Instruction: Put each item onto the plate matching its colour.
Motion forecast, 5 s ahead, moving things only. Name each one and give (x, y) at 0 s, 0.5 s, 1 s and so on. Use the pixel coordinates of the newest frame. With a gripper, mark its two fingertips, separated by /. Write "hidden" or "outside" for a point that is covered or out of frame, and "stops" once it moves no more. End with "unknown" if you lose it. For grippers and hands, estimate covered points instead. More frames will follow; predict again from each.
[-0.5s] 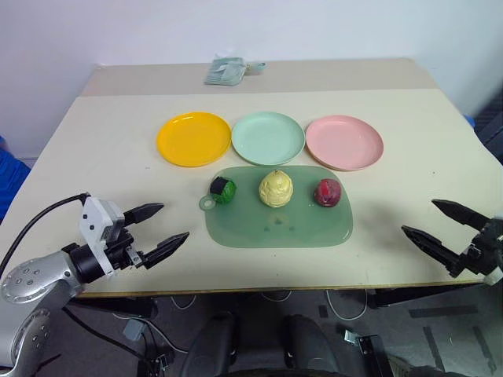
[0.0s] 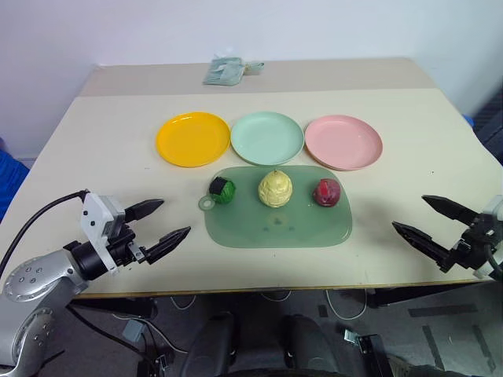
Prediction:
green toy vegetable with black patch: (222, 190) (222, 190) (222, 190) (222, 190) (226, 187) (233, 122) (252, 145) (253, 145) (255, 145) (259, 145) (261, 145)
left gripper: (164, 201)/(191, 228) (180, 193)/(208, 214) (196, 185)/(226, 200) (210, 177)/(237, 188) (219, 177)/(238, 188) (226, 114)/(245, 124) (244, 137)/(263, 145) (240, 129)/(279, 134) (249, 143)/(270, 166) (257, 163)/(274, 191) (276, 160)/(294, 184)
right gripper: (421, 196)/(391, 223) (382, 188)/(359, 221) (342, 179)/(327, 218) (325, 177)/(312, 217) (325, 175)/(311, 215) (334, 126)/(308, 164) (343, 107)/(310, 135) (341, 118)/(308, 146) (356, 148)/(325, 173) (405, 203)/(372, 231) (407, 202)/(371, 230)

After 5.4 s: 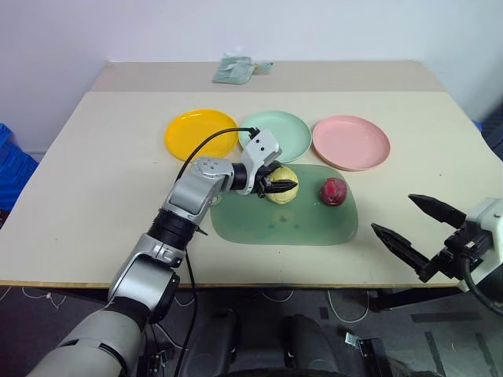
green toy vegetable with black patch: hidden (263, 145) (261, 145) (256, 146) (255, 146) (255, 146) (253, 146) (250, 146) (250, 146) (250, 146) (255, 147)
pale yellow pear: (281, 185) (208, 143) (178, 131) (174, 136) (174, 137) (174, 137) (172, 137) (168, 137) (167, 137) (167, 137) (174, 137)
dark red round fruit: (333, 192) (334, 192) (333, 191) (328, 190) (328, 190) (327, 190) (332, 172) (341, 144) (343, 137) (344, 136) (341, 142)
left gripper: (282, 164)/(298, 184) (198, 131)/(220, 136) (161, 112)/(193, 109) (178, 129)/(209, 143) (192, 186)/(208, 224) (198, 200)/(212, 243) (199, 186)/(219, 223) (198, 162)/(227, 188) (206, 162)/(235, 187) (215, 168)/(242, 194) (185, 181)/(215, 202)
right gripper: (408, 196)/(371, 224) (393, 184)/(360, 213) (384, 177)/(352, 206) (365, 172)/(337, 200) (343, 169)/(319, 192) (335, 176)/(313, 195) (337, 163)/(319, 176) (346, 134)/(328, 145) (362, 115)/(337, 126) (379, 98)/(346, 111) (400, 154)/(369, 176)

